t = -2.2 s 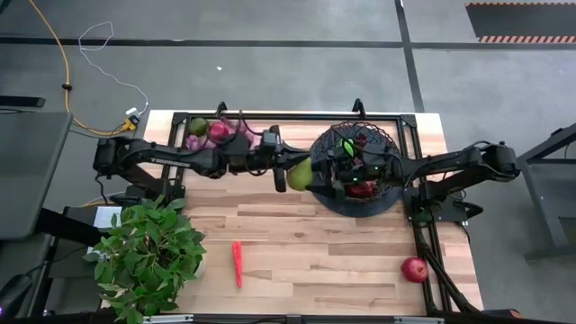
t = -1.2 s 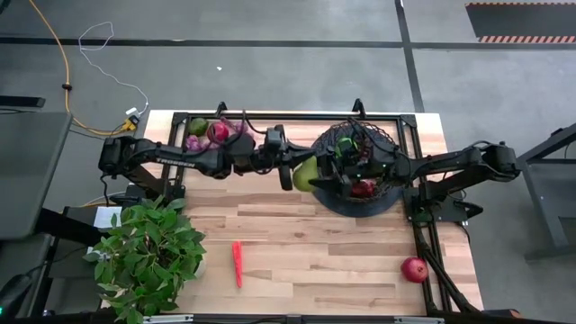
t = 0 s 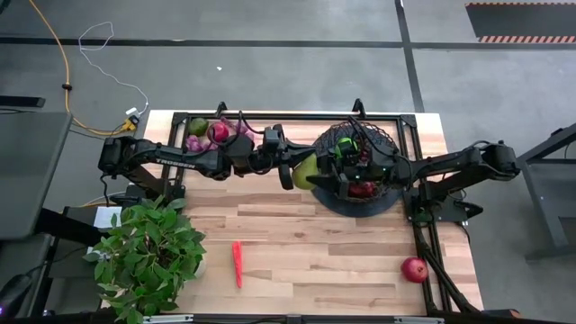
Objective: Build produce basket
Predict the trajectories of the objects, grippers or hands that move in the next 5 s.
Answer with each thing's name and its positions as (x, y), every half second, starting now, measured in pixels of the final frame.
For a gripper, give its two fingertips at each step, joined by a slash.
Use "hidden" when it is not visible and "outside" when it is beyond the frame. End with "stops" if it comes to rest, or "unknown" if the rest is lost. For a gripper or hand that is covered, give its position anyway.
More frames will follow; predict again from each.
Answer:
green pear: (306, 174) (305, 175) (309, 176) (317, 167) (325, 159) (333, 151) (364, 151) (378, 166) stops
robot's left gripper: (315, 146)/(315, 146) (315, 148)/(316, 149) (306, 135)/(307, 145) (255, 122)/(256, 134) (234, 134)/(234, 145) stops
robot's right gripper: (308, 180)/(304, 167) (307, 180)/(304, 168) (310, 181)/(307, 168) (332, 160)/(332, 143) (334, 158)/(335, 139) (334, 159)/(335, 140) (356, 159)/(368, 147) (371, 172)/(384, 161) (370, 175)/(382, 163) (370, 177)/(382, 165) (369, 169)/(383, 153)

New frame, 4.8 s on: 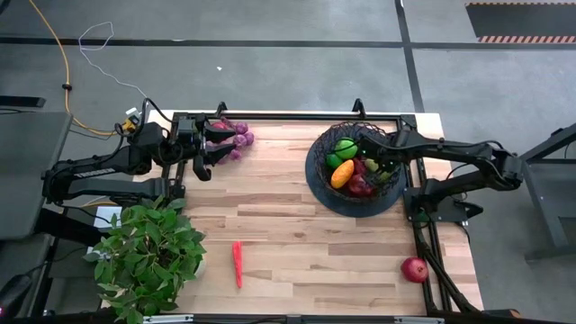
robot's left gripper: (236, 134)/(237, 145) (236, 134)/(237, 145) (236, 134)/(237, 145) (236, 133)/(237, 145) (236, 134)/(237, 145) (257, 170)/(256, 181) (244, 228)/(237, 240) (243, 235)/(230, 250) (241, 236)/(229, 250) (242, 239)/(233, 248) (248, 242)/(237, 250)
robot's right gripper: (371, 177)/(386, 162) (352, 153)/(367, 137) (325, 168)/(332, 153) (320, 164)/(323, 144) stops

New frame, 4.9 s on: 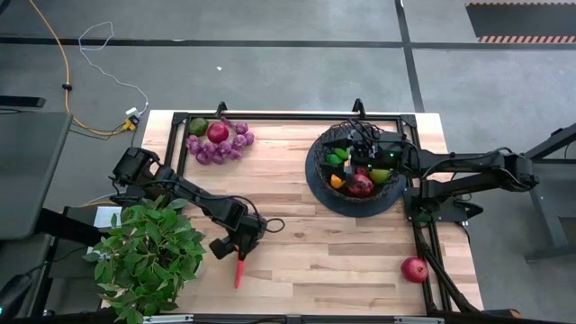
robot's left gripper: (248, 242)/(237, 250) (251, 244)/(239, 250) (255, 246)/(244, 251) (251, 247)/(248, 249) (249, 241)/(249, 241) (252, 230)/(251, 235) (248, 229)/(256, 240) (244, 236)/(256, 244) (249, 244)/(262, 253) (245, 247)/(257, 256) (246, 251)/(254, 257)

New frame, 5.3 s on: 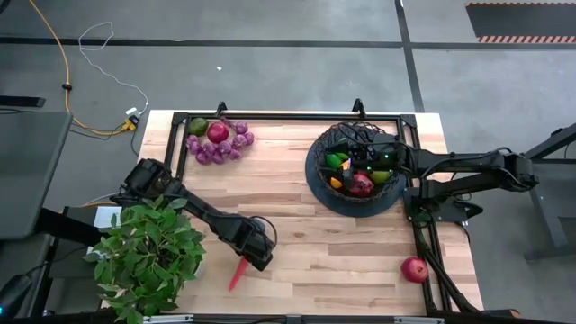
red chili pepper: (241, 268) (253, 233) (264, 197) (275, 161) (275, 157) (284, 164) (295, 167) stops
robot's left gripper: (247, 251)/(250, 254) (259, 214)/(263, 219) (272, 136)/(275, 140) (275, 145)/(276, 150) (275, 142)/(275, 149) (285, 152)/(285, 159) (297, 156)/(297, 164) stops
robot's right gripper: (321, 169)/(325, 151) (321, 169)/(325, 151) (320, 167)/(324, 151) (320, 162)/(323, 145) (320, 164)/(323, 143) (314, 167)/(316, 148) (293, 182)/(293, 160) (290, 179)/(291, 165) (290, 177)/(291, 168) stops

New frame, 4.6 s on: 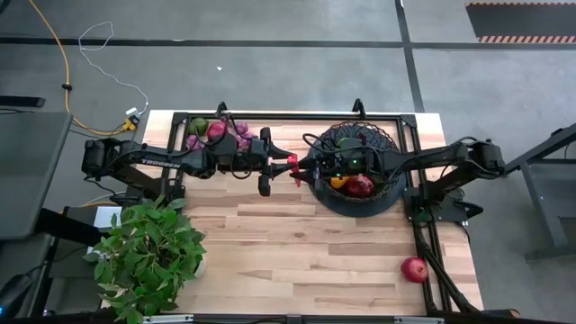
red chili pepper: (295, 168) (295, 168) (320, 159) (339, 152) (347, 149) (348, 149) (338, 151) (332, 155) (328, 160) stops
robot's left gripper: (297, 157)/(297, 164) (296, 156)/(297, 168) (273, 143)/(274, 160) (247, 143)/(248, 158) (248, 148)/(248, 163) (247, 145)/(248, 161) stops
robot's right gripper: (290, 175)/(291, 170) (291, 175)/(291, 171) (313, 163)/(313, 158) (345, 152)/(346, 147) (345, 151)/(346, 147) (343, 147)/(344, 144) (330, 147)/(333, 146) (327, 156)/(330, 156) (324, 157)/(334, 157) (333, 143)/(340, 139) (337, 152)/(340, 137)

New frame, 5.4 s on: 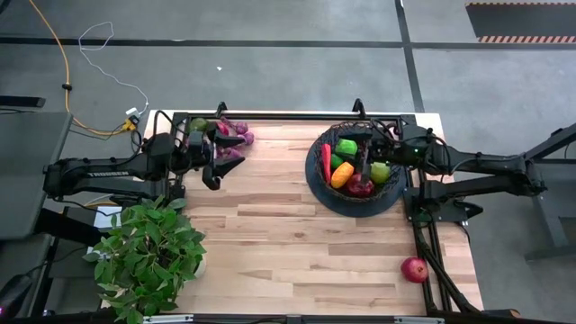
robot's right gripper: (336, 153)/(339, 138) (336, 153)/(339, 138) (336, 153)/(338, 139) (361, 215)/(366, 210) (403, 251)/(415, 247) (412, 267)/(426, 261) (419, 272)/(429, 265) (420, 272)/(429, 267) (418, 272)/(427, 267) stops

